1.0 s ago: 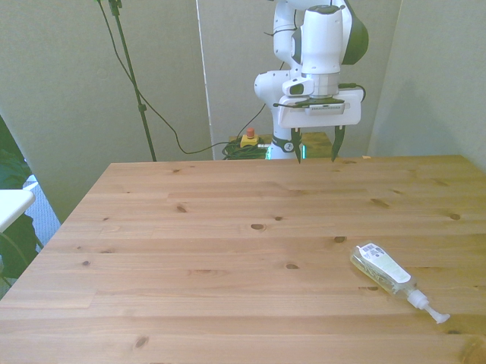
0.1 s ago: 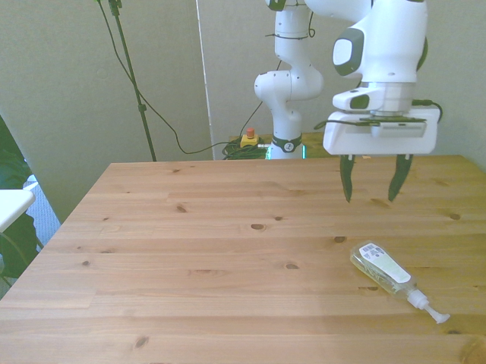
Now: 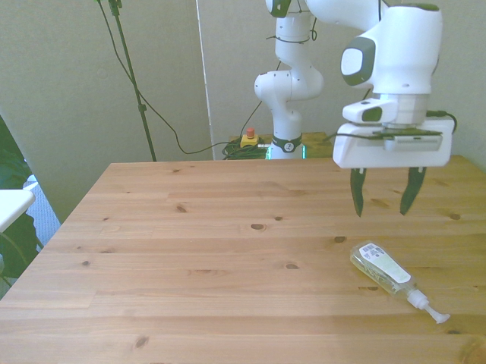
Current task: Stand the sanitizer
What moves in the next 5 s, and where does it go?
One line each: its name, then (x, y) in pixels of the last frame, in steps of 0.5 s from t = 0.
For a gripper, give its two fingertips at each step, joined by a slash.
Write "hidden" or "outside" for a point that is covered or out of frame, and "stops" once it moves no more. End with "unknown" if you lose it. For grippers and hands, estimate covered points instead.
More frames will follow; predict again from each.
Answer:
clear sanitizer pump bottle: (391, 277) (391, 277) (391, 277) (390, 278) (387, 278) (387, 277) (394, 266) (400, 255) (361, 236) (344, 237) (345, 237)
white robot gripper with black fingers: (360, 217)/(402, 215) (394, 278)/(443, 275) (401, 312)/(451, 309) (396, 321)/(446, 319) (396, 320)/(429, 318) (397, 313)/(416, 311) (400, 284)/(421, 284) (403, 254)/(426, 257) (358, 221)/(376, 224) (339, 221)/(355, 224) (342, 219)/(358, 222)

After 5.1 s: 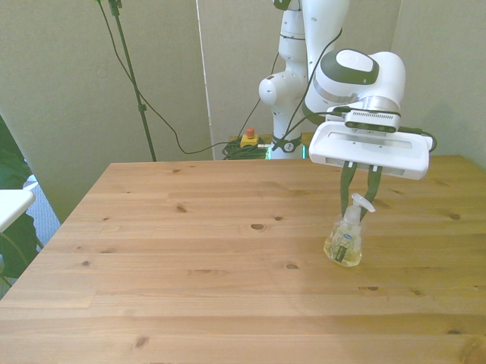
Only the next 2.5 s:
white robot gripper with black fingers: (343, 218)/(359, 221) (337, 218)/(365, 224) (331, 218)/(371, 226) (325, 206)/(367, 213) (319, 187)/(358, 188) (313, 167)/(349, 163)

